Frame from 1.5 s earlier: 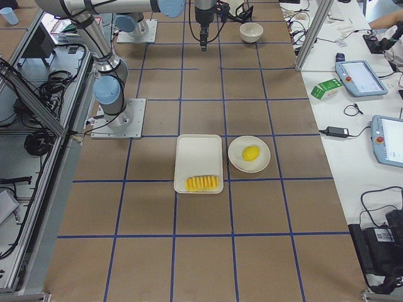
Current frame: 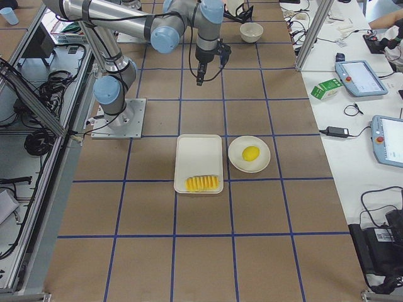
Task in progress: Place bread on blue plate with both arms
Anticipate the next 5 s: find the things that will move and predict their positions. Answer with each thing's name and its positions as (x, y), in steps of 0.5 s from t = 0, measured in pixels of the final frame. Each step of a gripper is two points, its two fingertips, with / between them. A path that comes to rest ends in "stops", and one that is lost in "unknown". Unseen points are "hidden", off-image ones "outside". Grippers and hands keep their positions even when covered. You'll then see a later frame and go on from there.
ridged yellow bread: (202, 183) (202, 183) (202, 183) (202, 183) (202, 183) (202, 183) (204, 176) (206, 168) (208, 144) (209, 114) (207, 96)
robot's right gripper: (203, 70)/(199, 85) (194, 106)/(192, 122) (195, 148)/(195, 167) (200, 168)/(201, 187) (201, 172)/(202, 190) (202, 174)/(202, 191) (201, 179)/(200, 186) (205, 170)/(205, 174) (207, 138)/(207, 140) (209, 113)/(209, 115) (207, 93)/(207, 95)

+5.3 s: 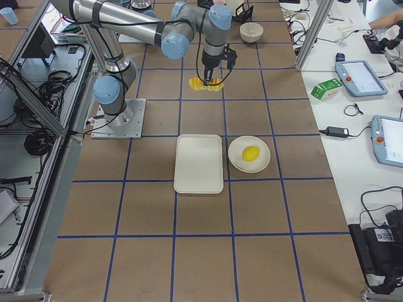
ridged yellow bread: (207, 84) (206, 79) (208, 75) (212, 72) (217, 67) (223, 63) (224, 62) (223, 64) (222, 66) stops
blue plate: hidden (235, 32) (229, 47) (222, 64) stops
robot's left gripper: outside (229, 13)/(229, 13) (221, 46)/(221, 46) (219, 55)/(219, 55) (223, 46)/(225, 49) (224, 13)/(229, 17) outside outside stops
robot's right gripper: (206, 82)/(206, 84) (205, 77)/(205, 78) (207, 74)/(207, 75) (213, 70)/(213, 71) (221, 62)/(221, 63) (225, 59)/(225, 61) (222, 61)/(223, 62) (221, 62)/(221, 64) (222, 57)/(222, 66) (227, 50)/(227, 62) (224, 49)/(222, 62)

